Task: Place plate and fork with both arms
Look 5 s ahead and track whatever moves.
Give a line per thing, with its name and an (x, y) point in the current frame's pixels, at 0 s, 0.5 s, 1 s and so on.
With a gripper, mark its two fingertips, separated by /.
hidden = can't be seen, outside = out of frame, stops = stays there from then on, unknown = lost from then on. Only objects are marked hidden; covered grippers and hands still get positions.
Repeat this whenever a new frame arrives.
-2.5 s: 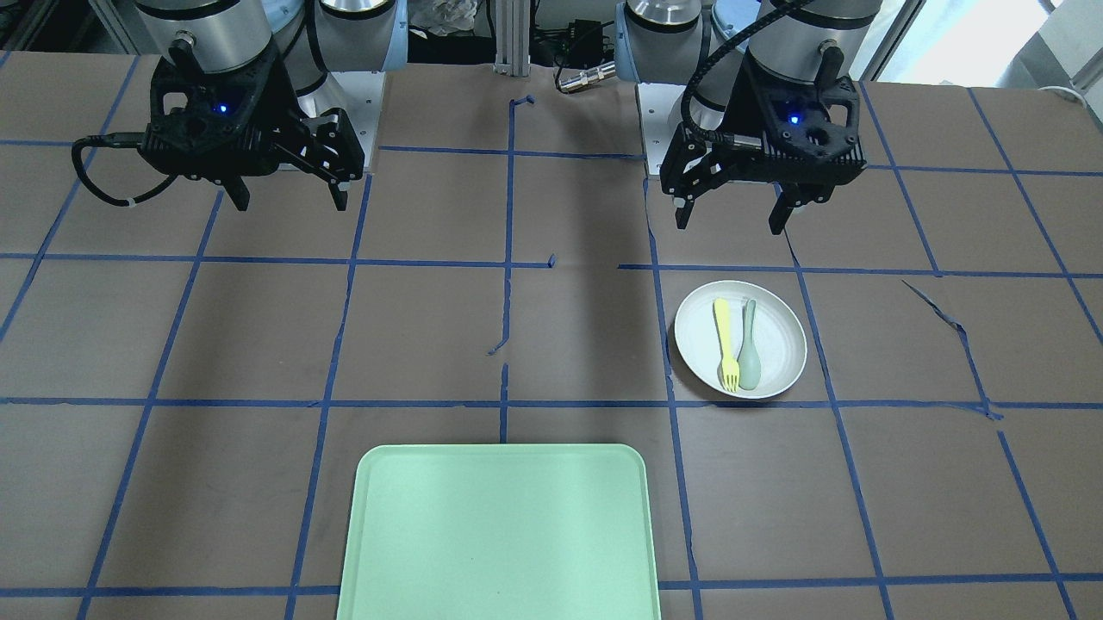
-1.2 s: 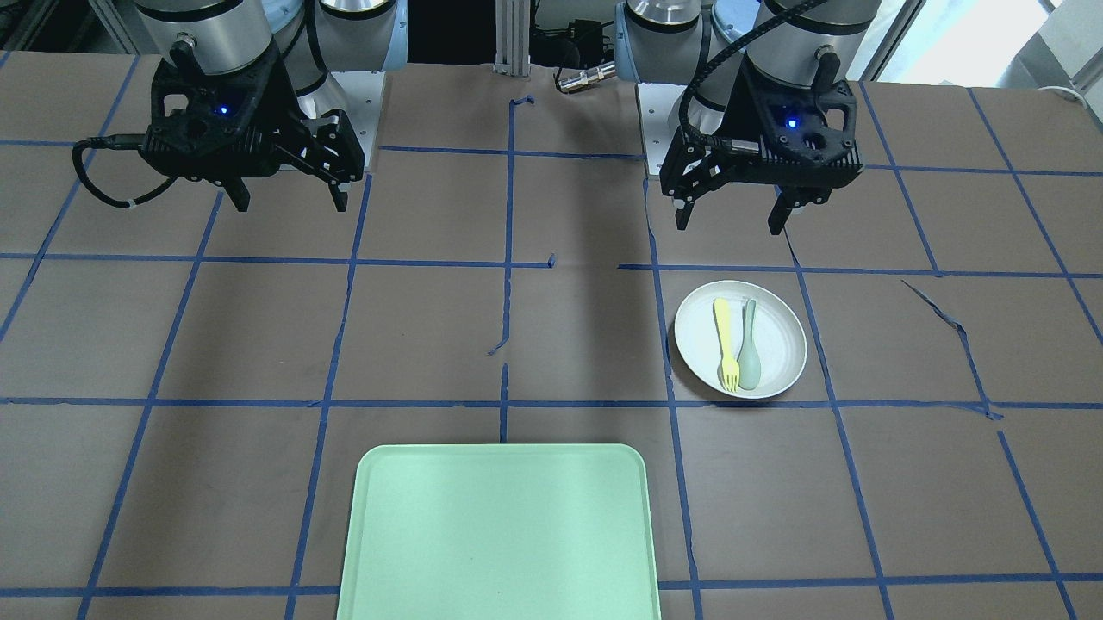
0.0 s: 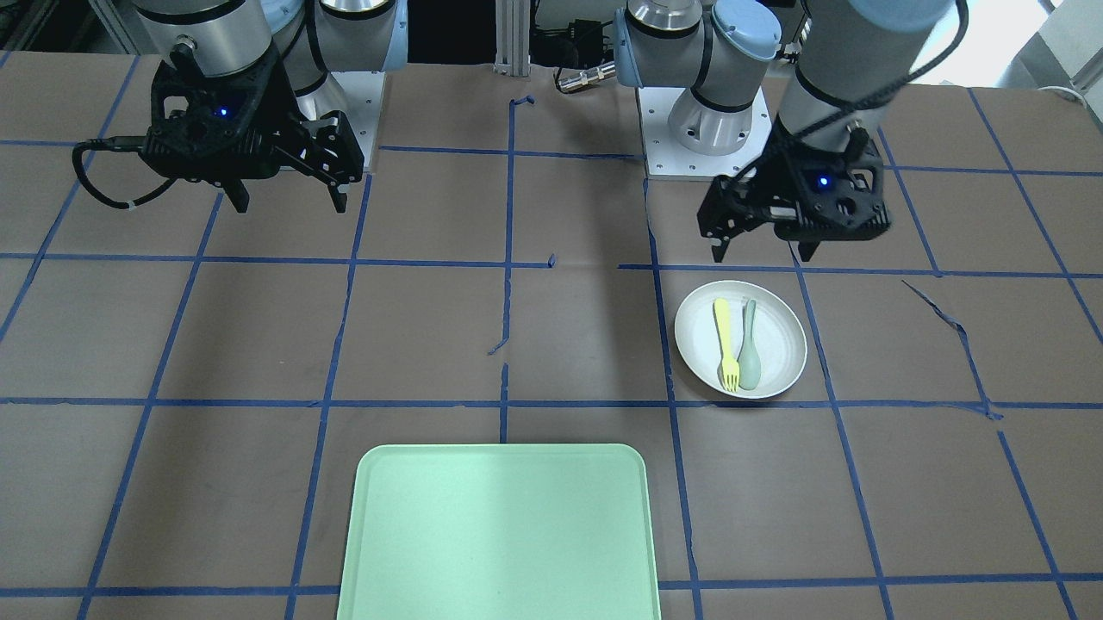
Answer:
white round plate: (739, 339) (739, 339) (739, 339) (723, 353) (692, 380) (643, 418) (570, 491) (507, 555) stops
yellow plastic fork: (726, 344) (726, 344) (726, 344) (709, 358) (678, 384) (629, 424) (559, 498) (496, 563) stops
pale green spoon: (750, 344) (750, 344) (750, 344) (734, 357) (703, 380) (657, 417) (587, 490) (526, 555) stops
robot's left gripper: (797, 257)/(718, 257) (844, 328)/(782, 328) (823, 337)/(785, 337) (799, 341)/(793, 341) (789, 355)/(786, 355) (706, 420)/(703, 420) (613, 524)/(610, 524) (582, 550)/(578, 551) (622, 538)/(587, 541) (716, 417)/(640, 421) (737, 277)/(657, 278)

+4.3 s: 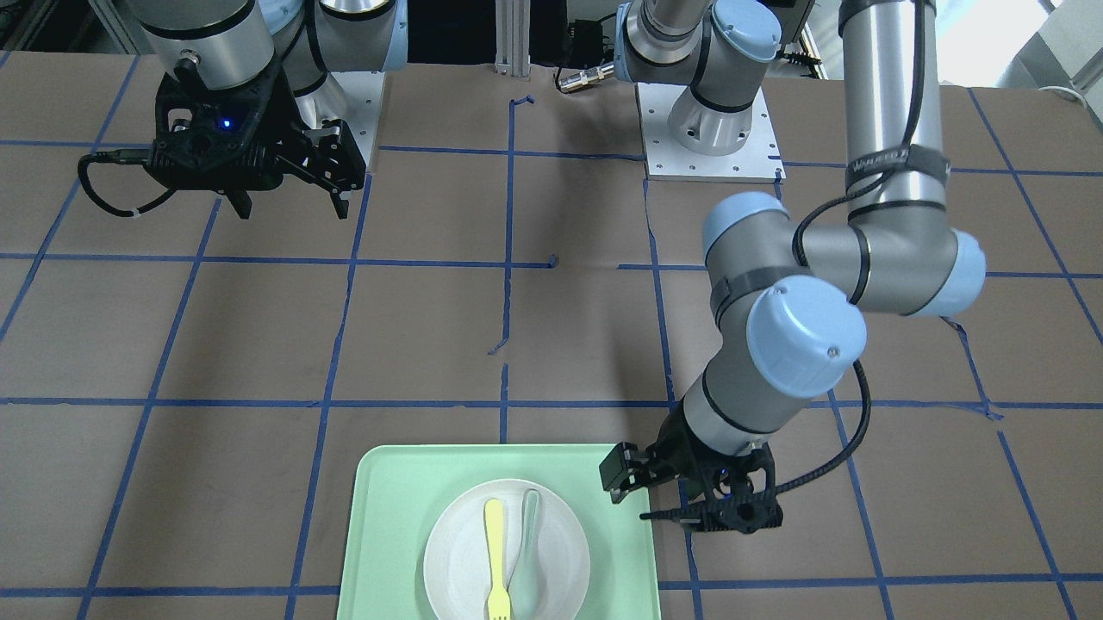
robot's left gripper: (679, 493)/(615, 497) (732, 329)/(652, 331) (736, 255)/(658, 256) (734, 256)/(656, 257) (732, 260)/(655, 262) stops
robot's right gripper: (341, 215)/(252, 215) (341, 215)/(252, 215) (339, 230)/(249, 230) (384, 352)/(296, 358) (470, 521)/(391, 527) (493, 562)/(435, 563) (515, 552)/(469, 555) (511, 548)/(472, 552) (505, 538)/(473, 541) stops

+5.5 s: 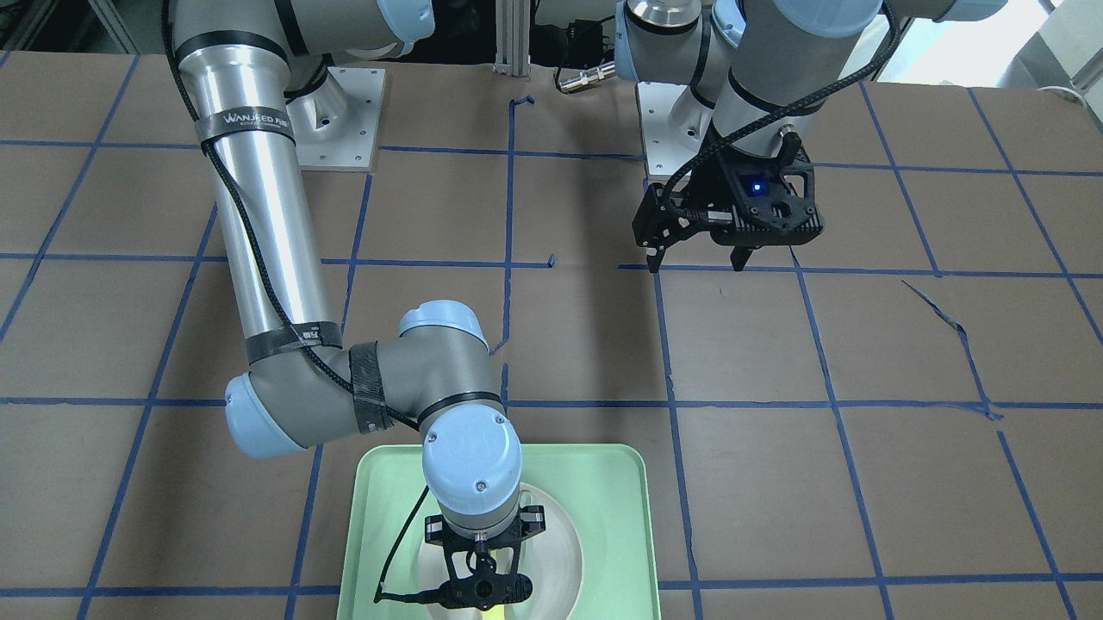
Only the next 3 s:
yellow plastic fork: (491, 563) (451, 560) (410, 558) (392, 556) stops
robot's right gripper: (497, 541)/(481, 542) (442, 550)/(424, 551) (404, 534)/(387, 534) (409, 527)/(375, 527) (383, 430)/(302, 432) (324, 268)/(237, 262) (331, 222)/(248, 216)

